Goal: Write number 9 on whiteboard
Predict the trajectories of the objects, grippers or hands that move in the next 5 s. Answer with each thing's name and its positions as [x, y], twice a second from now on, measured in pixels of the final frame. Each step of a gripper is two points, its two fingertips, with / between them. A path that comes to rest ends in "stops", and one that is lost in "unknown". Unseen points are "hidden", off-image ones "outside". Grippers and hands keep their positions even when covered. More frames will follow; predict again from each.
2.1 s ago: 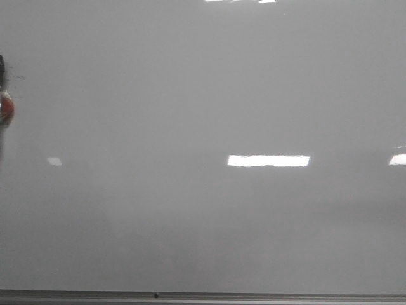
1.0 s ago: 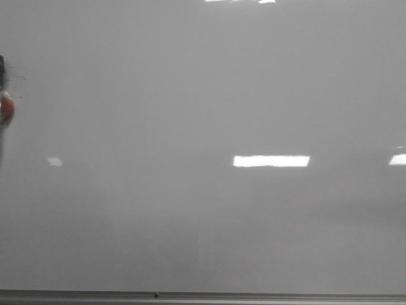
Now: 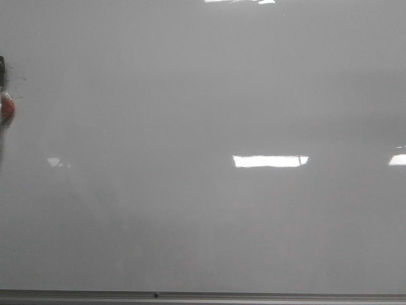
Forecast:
black whiteboard marker with taped red magnet: [3, 104] [3, 104] [3, 104] [3, 104] [3, 104] [5, 104] [43, 81] [104, 45] [138, 21] [136, 18] [153, 24]
robot's left gripper: outside outside outside outside/[16, 104] outside/[30, 120] [4, 120]/[14, 120] [23, 109]/[31, 110] [131, 61]/[129, 57] [141, 36]/[136, 30] [141, 32]/[136, 25] [149, 41]/[129, 4]

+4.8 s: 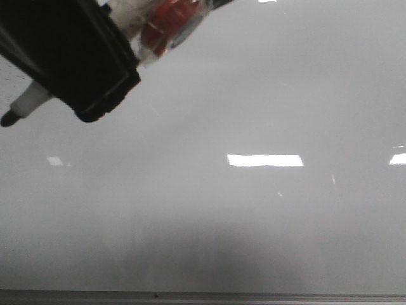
black whiteboard marker with taped red magnet: [133, 18] [179, 33] [228, 44] [283, 32] [249, 47] [221, 80] [259, 62] [250, 68] [228, 47] [191, 34] [133, 32]
robot's left gripper: [141, 35]/[132, 23] [137, 52]/[117, 31] [128, 44]/[128, 44] [127, 45]/[127, 45] [127, 45]/[127, 45] [127, 45]/[127, 45] [127, 45]/[127, 45] [127, 45]/[127, 45] [169, 17]/[181, 7] [169, 19]/[171, 15] [164, 24]/[164, 23]
robot's right gripper: outside [313, 70]/[315, 81] [246, 11]/[258, 17] [306, 14]/[316, 18] [268, 23]/[277, 29] [248, 72]/[258, 77] [284, 45]/[293, 50] [273, 113]/[282, 117] [287, 21]/[285, 31] outside outside

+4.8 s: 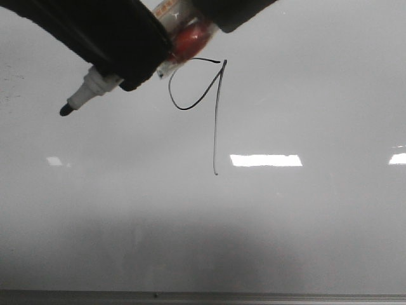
black whiteboard marker with taped red magnet: [168, 27] [77, 42] [3, 54] hidden hidden hidden hidden hidden hidden hidden hidden
robot's left gripper: [167, 20]/[168, 18] [110, 63]/[113, 64] outside outside outside outside outside outside outside outside outside

